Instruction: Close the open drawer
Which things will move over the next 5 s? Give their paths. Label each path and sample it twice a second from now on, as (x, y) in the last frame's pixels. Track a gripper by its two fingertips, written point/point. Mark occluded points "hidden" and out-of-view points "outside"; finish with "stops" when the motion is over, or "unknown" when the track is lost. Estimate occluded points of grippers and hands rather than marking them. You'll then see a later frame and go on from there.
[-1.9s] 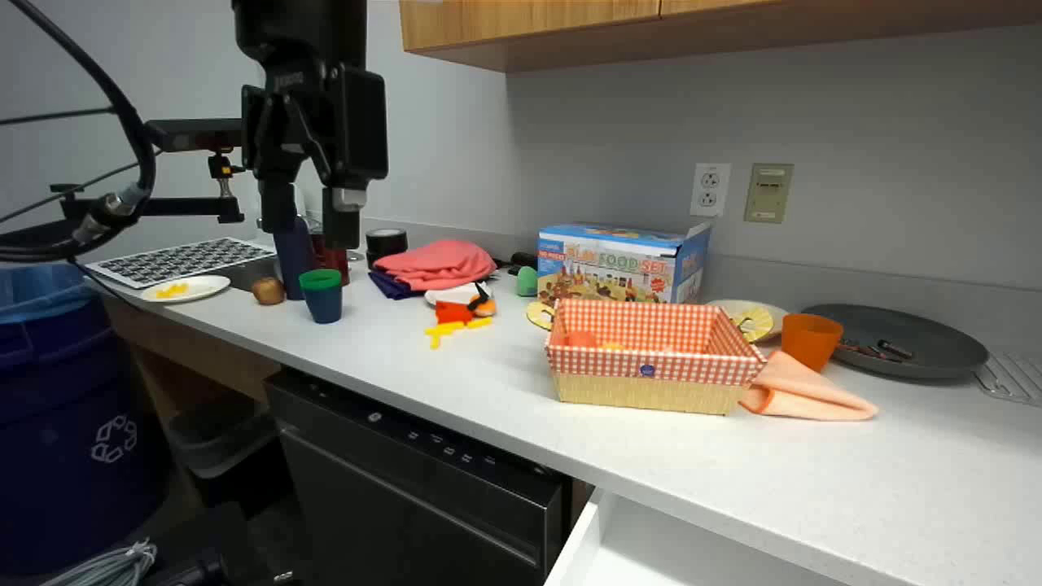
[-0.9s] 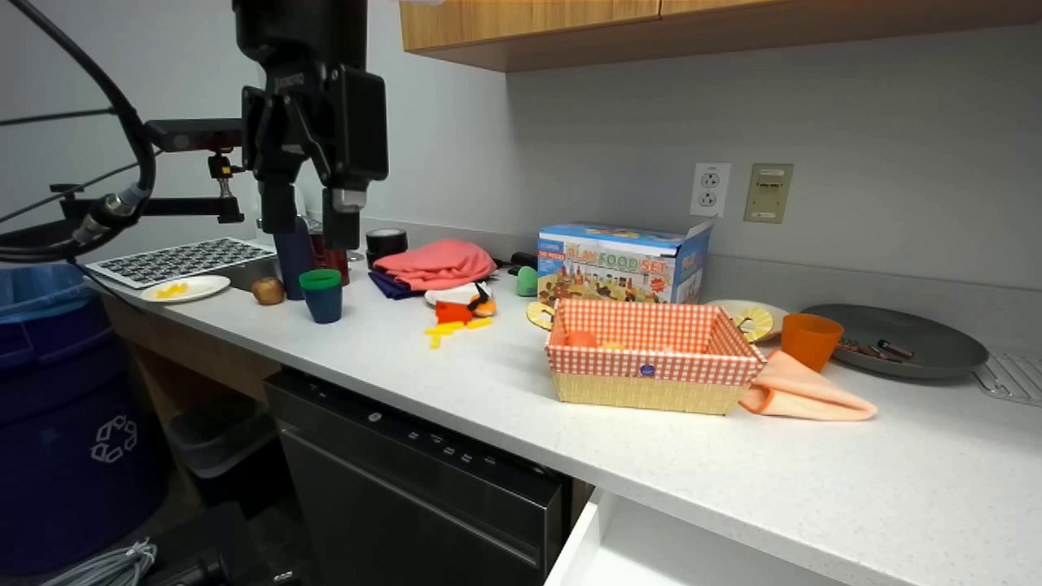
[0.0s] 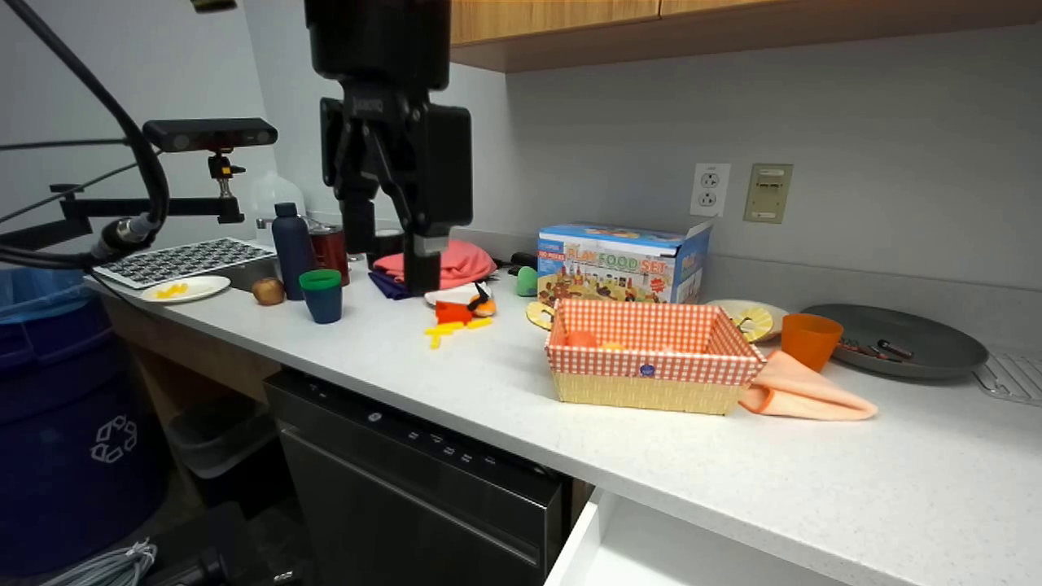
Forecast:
gripper: (422, 289)/(364, 254) (495, 395)/(443, 329) (499, 415)/(451, 346) (501, 492)/(455, 411) outside/(495, 529) outside outside outside outside outside outside

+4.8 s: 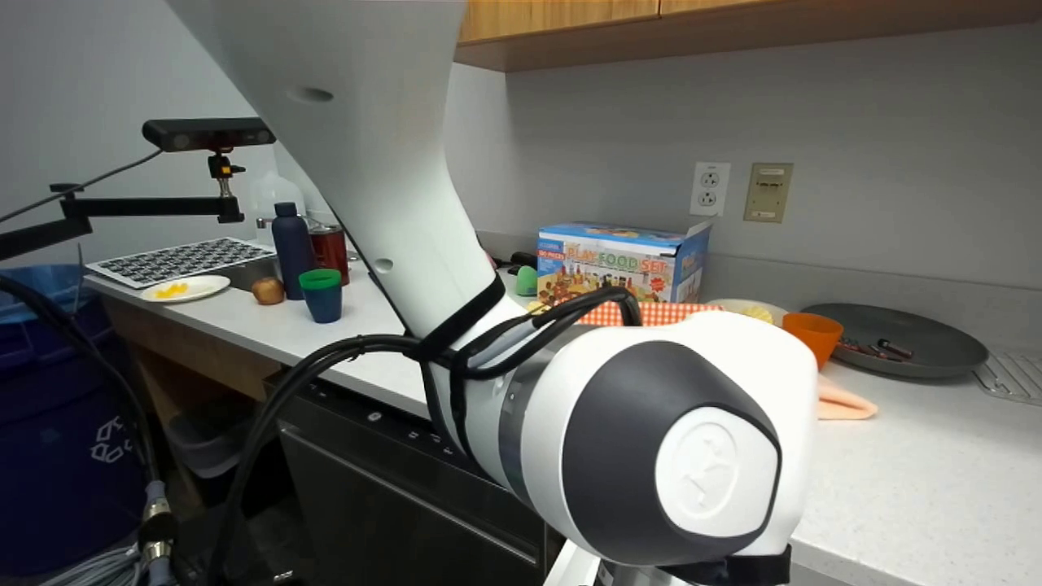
white drawer with wooden front: (676, 557) (676, 557) hidden hidden (676, 557) (676, 556) (681, 553) (687, 552) (692, 550) stops
gripper: outside outside outside outside outside outside outside outside outside/(698, 583) outside/(708, 558) outside/(712, 560)

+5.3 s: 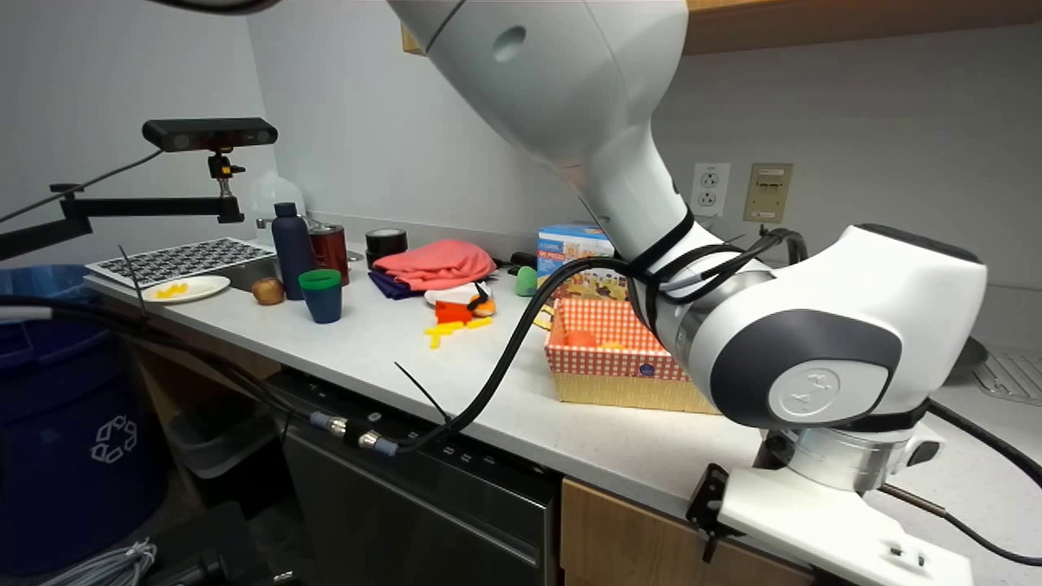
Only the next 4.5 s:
gripper: outside/(711, 561) outside/(690, 563) outside/(653, 545) (729, 584)/(615, 541) stops

